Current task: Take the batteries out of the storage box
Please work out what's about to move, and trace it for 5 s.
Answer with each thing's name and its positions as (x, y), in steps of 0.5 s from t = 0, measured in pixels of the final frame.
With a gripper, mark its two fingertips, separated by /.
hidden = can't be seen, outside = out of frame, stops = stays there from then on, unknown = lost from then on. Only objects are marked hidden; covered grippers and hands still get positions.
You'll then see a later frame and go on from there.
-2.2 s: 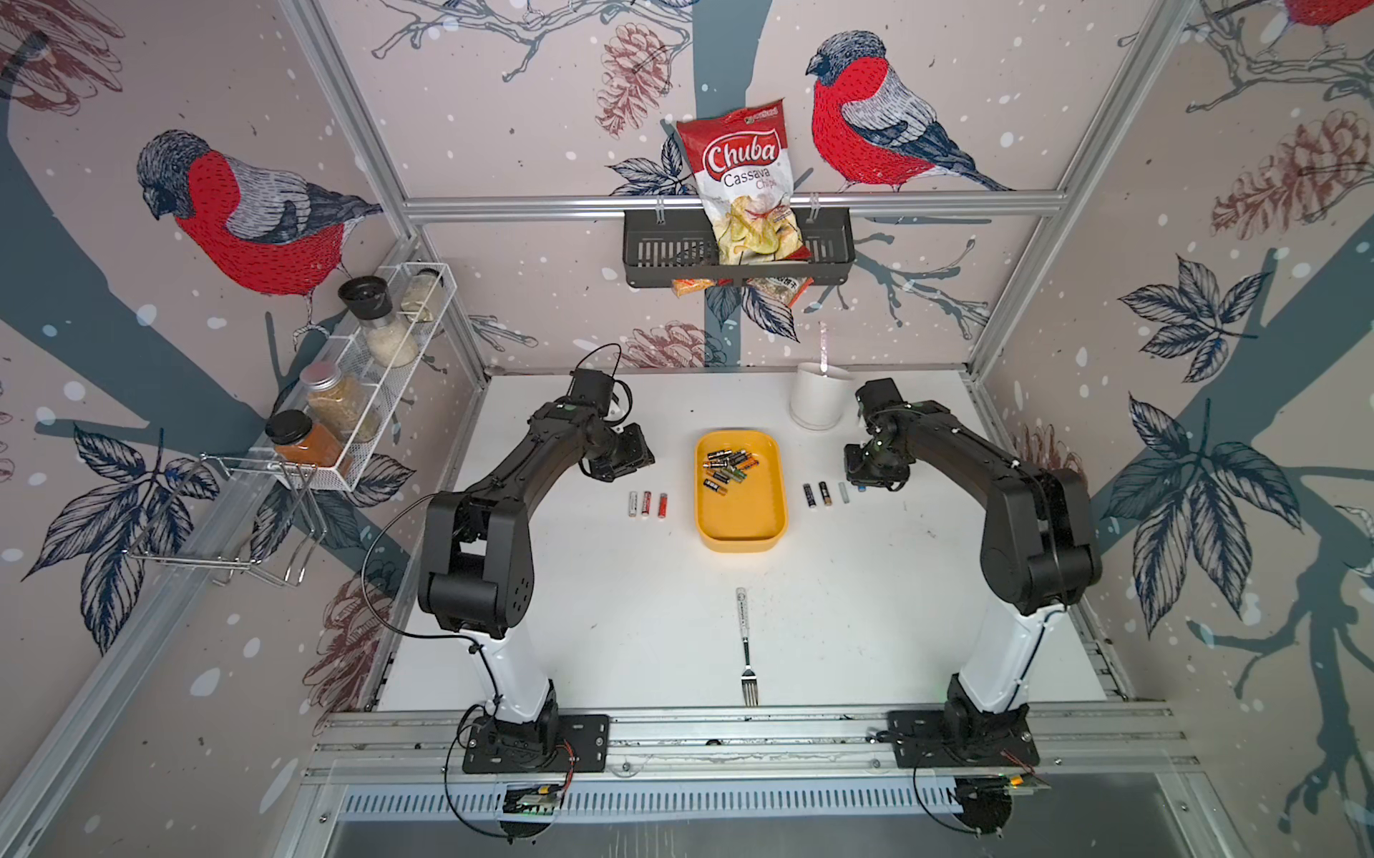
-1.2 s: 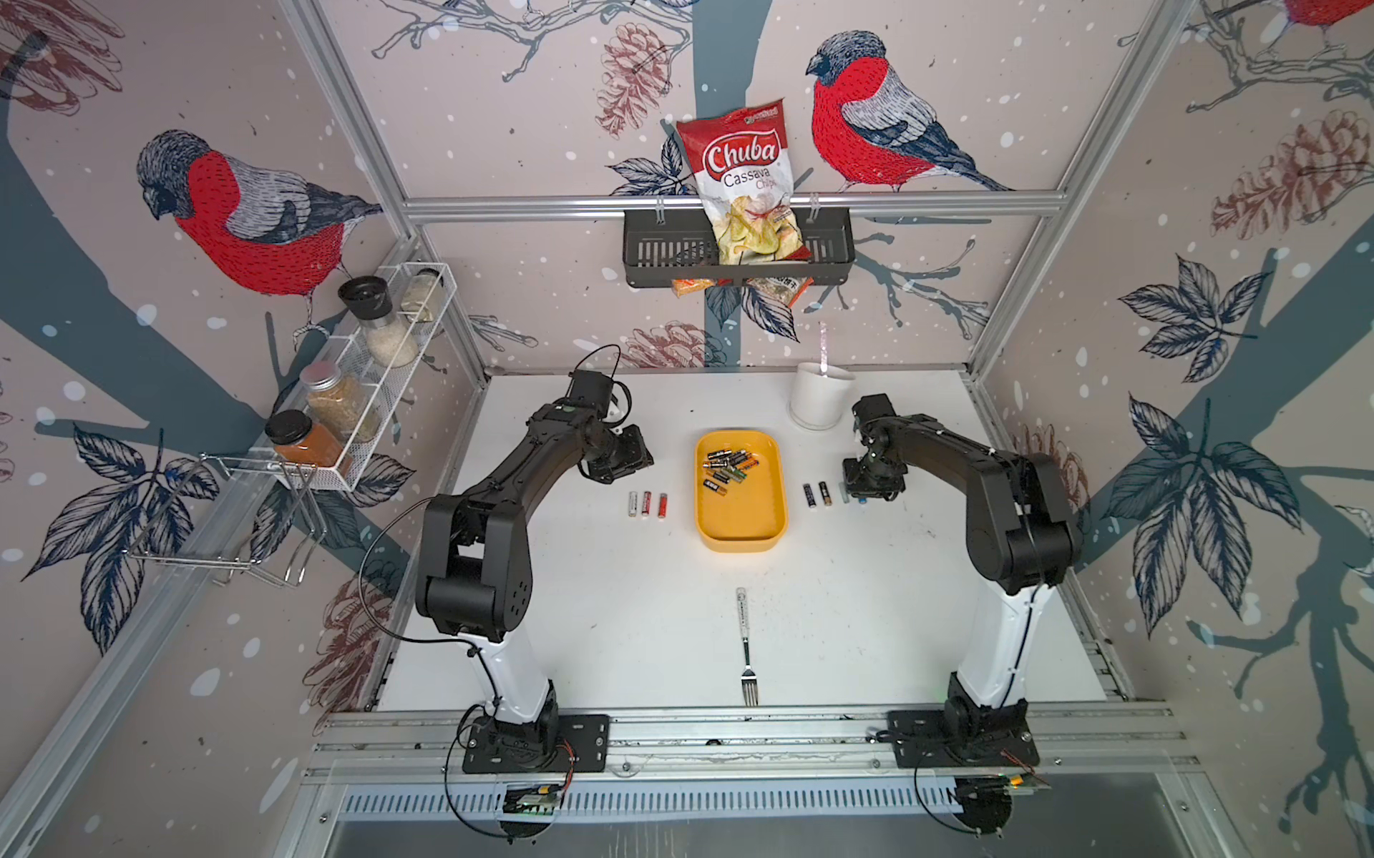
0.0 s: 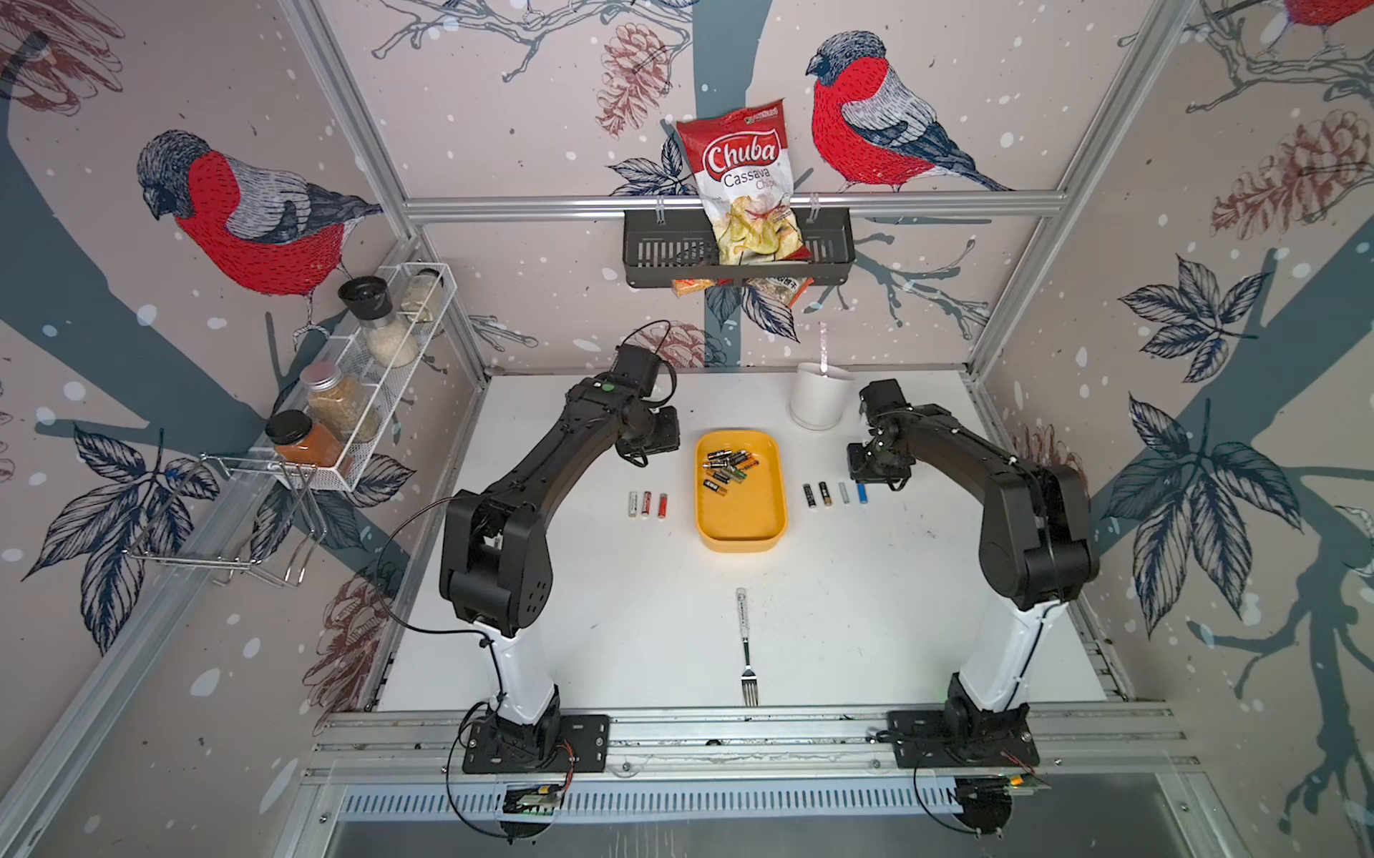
robot's left gripper: (659, 445)/(678, 442) (712, 451)/(732, 452) (717, 464)/(737, 466) (711, 478)/(731, 481) (708, 485)/(727, 488) (708, 490)/(727, 493) (713, 489)/(730, 491) (709, 483)/(725, 485) (708, 487)/(722, 489) (712, 492)/(719, 493) (719, 485)/(726, 486)

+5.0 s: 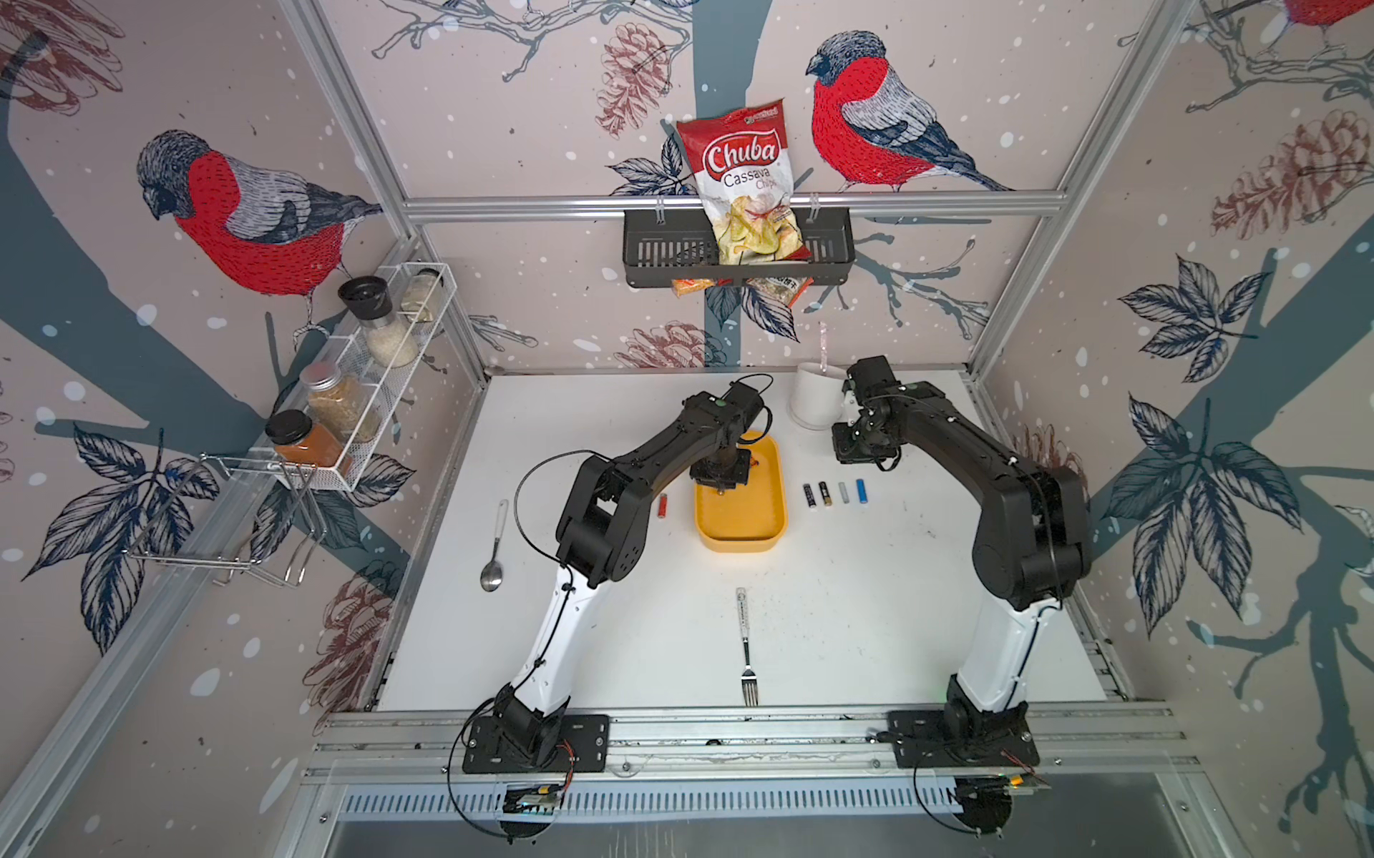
robot's left gripper: (719, 485)/(726, 485) (703, 463)/(711, 463) (648, 465)/(656, 464) (617, 496)/(625, 495) (614, 504)/(622, 503) (613, 511)/(620, 510) (613, 509)/(620, 508) (613, 508)/(621, 507) stops
robot's right gripper: (837, 457)/(853, 456) (830, 452)/(846, 451) (828, 449)/(844, 449) (828, 451)/(844, 450) (829, 454)/(845, 453) (829, 454)/(846, 453) (829, 453)/(845, 452) (827, 452)/(844, 451) (827, 452)/(844, 450) (826, 452)/(843, 450) (809, 444)/(826, 442)

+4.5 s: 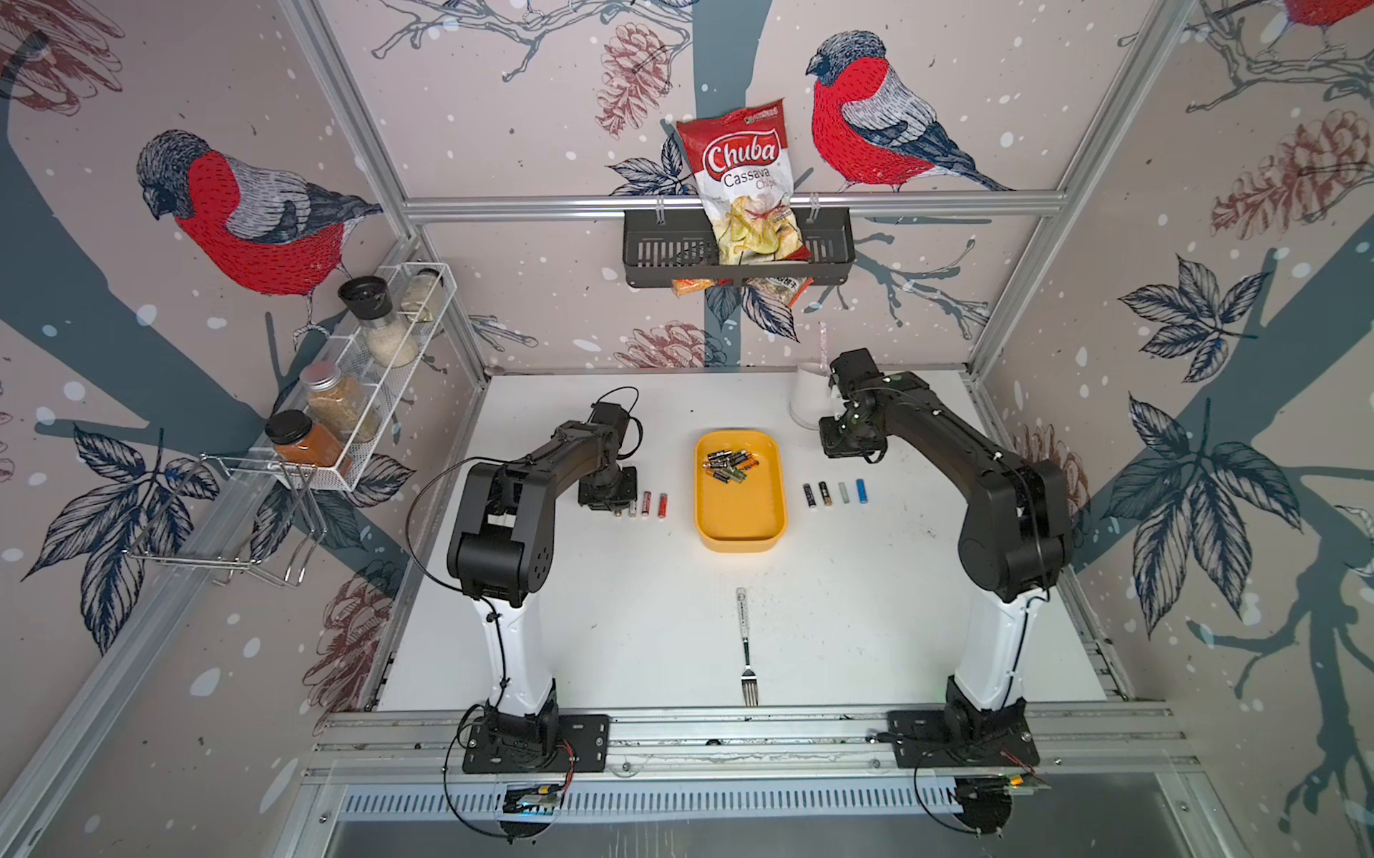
robot's right gripper: (826, 452)/(843, 450) (809, 444)/(826, 442) (758, 447)/(774, 443) (743, 460)/(758, 455) (728, 461)/(742, 456) (728, 471)/(740, 466) (730, 473)/(741, 468) (728, 478)/(737, 474) (729, 479)/(737, 476) (730, 474)/(736, 471) (739, 456)/(745, 454)

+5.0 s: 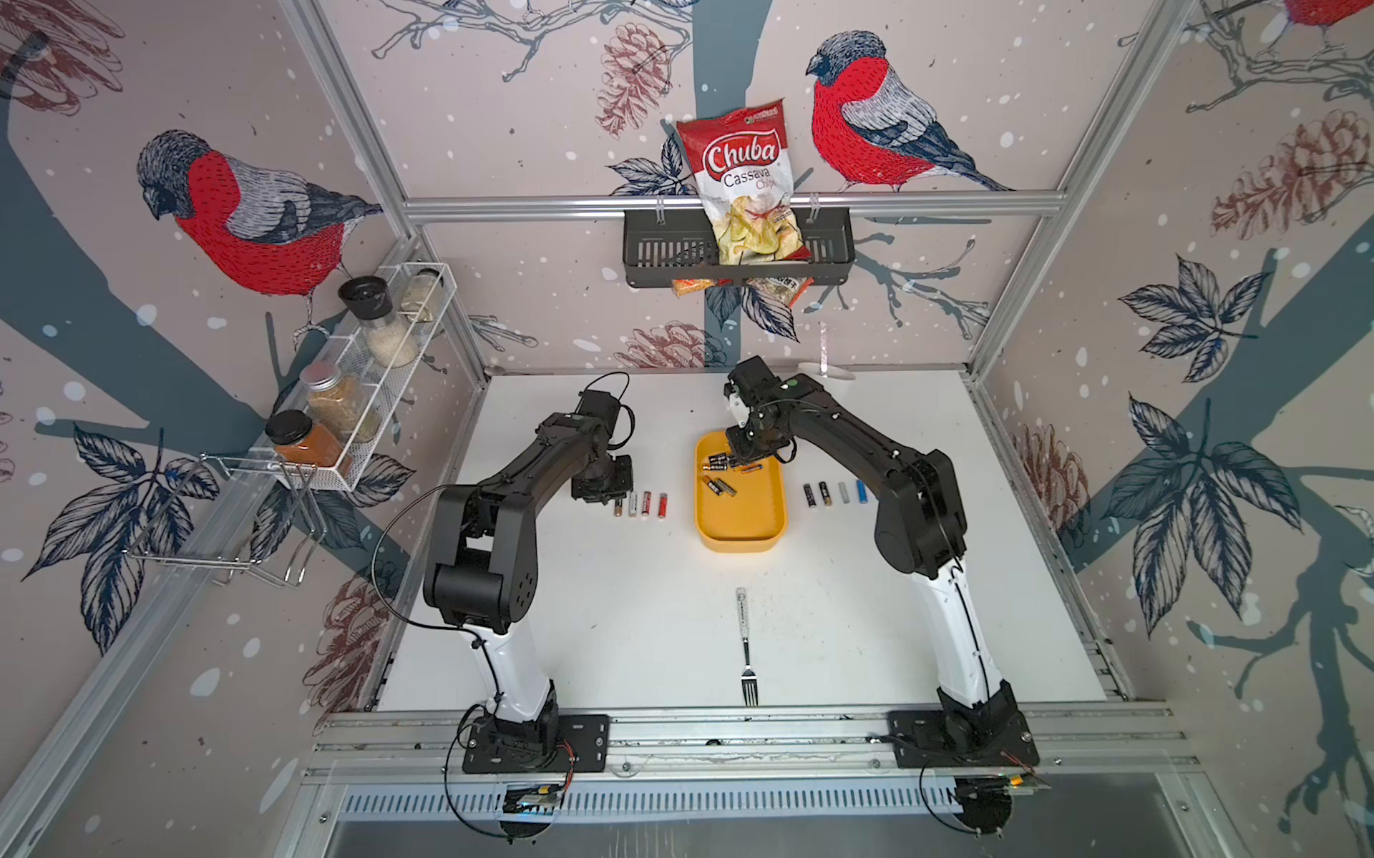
robot's left gripper: (609, 497)/(622, 495) (611, 494)/(624, 492) (612, 493)/(625, 491) (613, 492)/(626, 490) (613, 494)/(627, 492) (615, 493)/(627, 492) (615, 493)/(627, 492) (615, 493)/(627, 492) (617, 484)/(630, 482) (646, 460)/(659, 459) (705, 455)/(718, 456)
robot's right gripper: (739, 456)/(745, 454) (780, 445)/(786, 443) (852, 475)/(858, 474) (874, 483)/(881, 482) (874, 489)/(880, 489) (873, 493)/(879, 492) (872, 493)/(880, 492) (871, 492)/(882, 492) (873, 485)/(884, 484) (858, 464)/(868, 463) (844, 458)/(855, 458)

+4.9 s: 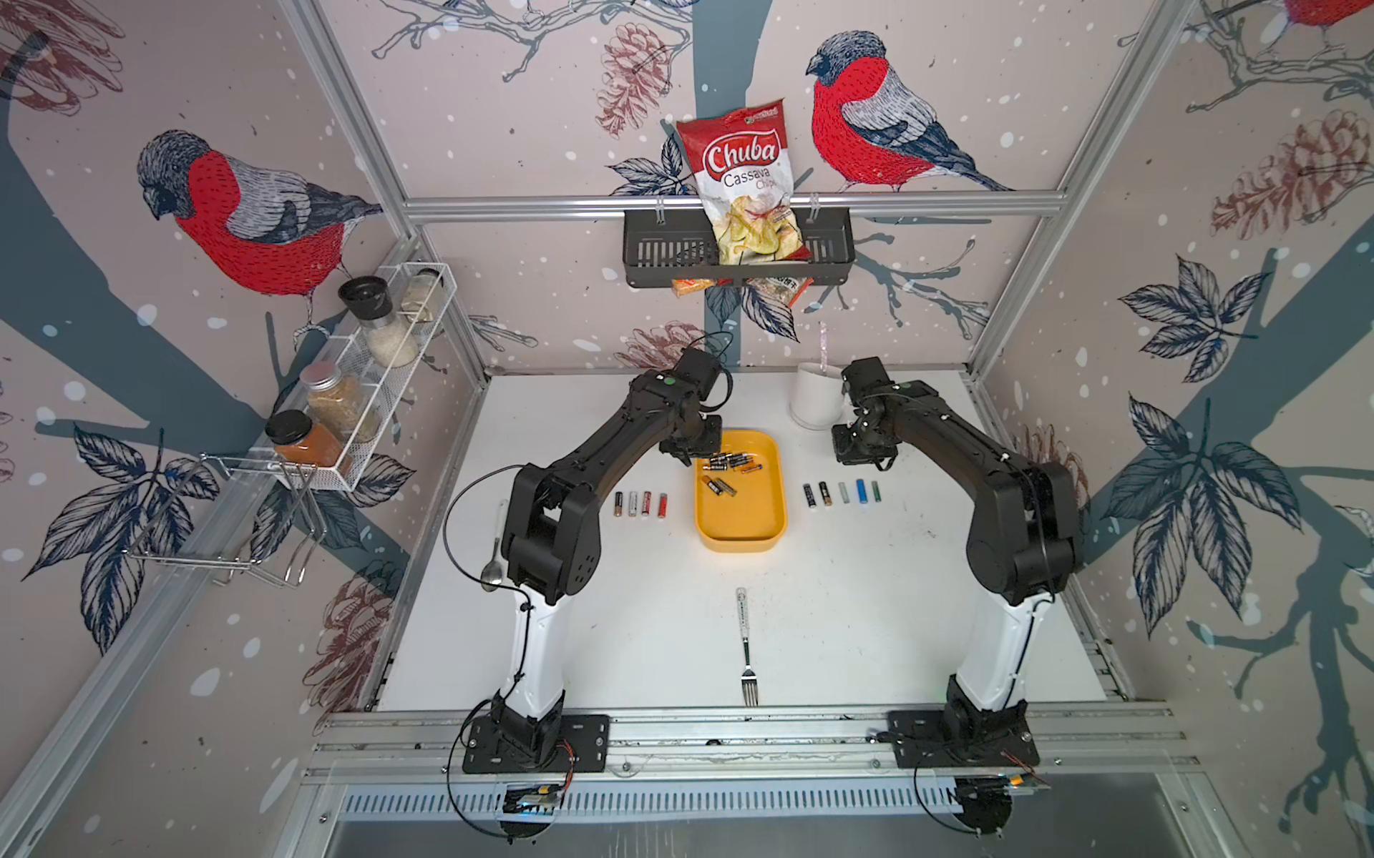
dark olive battery: (724, 485) (724, 485) (724, 485) (724, 485) (724, 485) (724, 485) hidden hidden hidden hidden (601, 504)
robot's left gripper: (696, 451)/(709, 451) (718, 474)/(731, 475) (721, 482)/(734, 482) (721, 485)/(735, 485) (719, 487)/(733, 488) (722, 487)/(731, 488) (725, 478)/(734, 478) (699, 460)/(708, 460) (625, 476)/(633, 474) (593, 504)/(601, 502) (595, 508)/(604, 507)
robot's right gripper: (845, 458)/(855, 457) (842, 460)/(853, 459) (842, 461)/(853, 460) (845, 461)/(855, 460) (846, 461)/(857, 461) (845, 461)/(855, 461) (835, 452)/(846, 451) (816, 442)/(826, 441) (790, 439)/(801, 437) stops

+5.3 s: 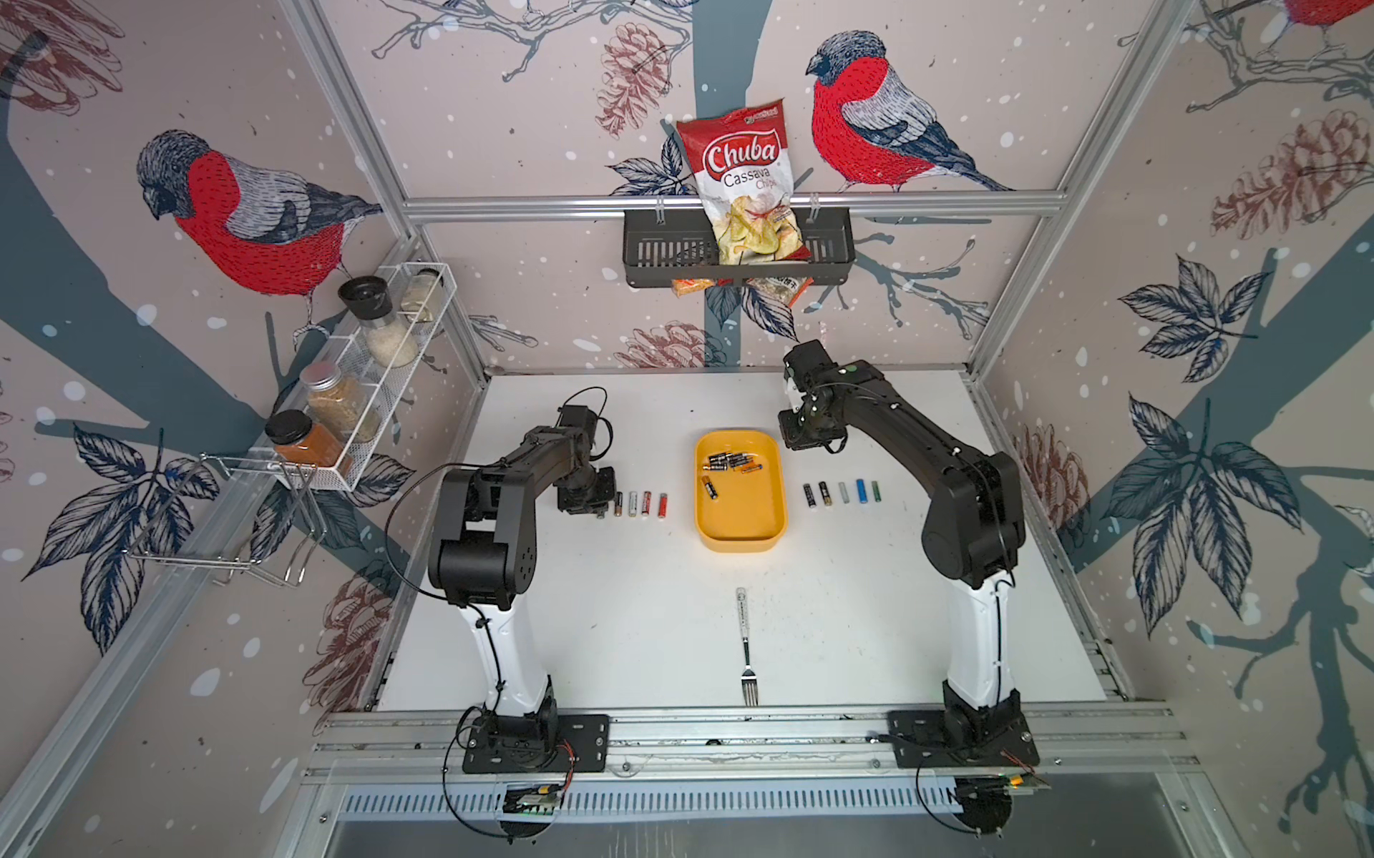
robot's right gripper: (791, 443)/(801, 441) (792, 445)/(803, 443) (792, 445)/(803, 443) (791, 445)/(803, 443) (754, 452)/(766, 449) (718, 479)/(729, 476) (706, 489)/(717, 486) (708, 493)/(716, 490) (714, 481)/(722, 478) (737, 469)/(745, 467) (779, 464)/(787, 463)

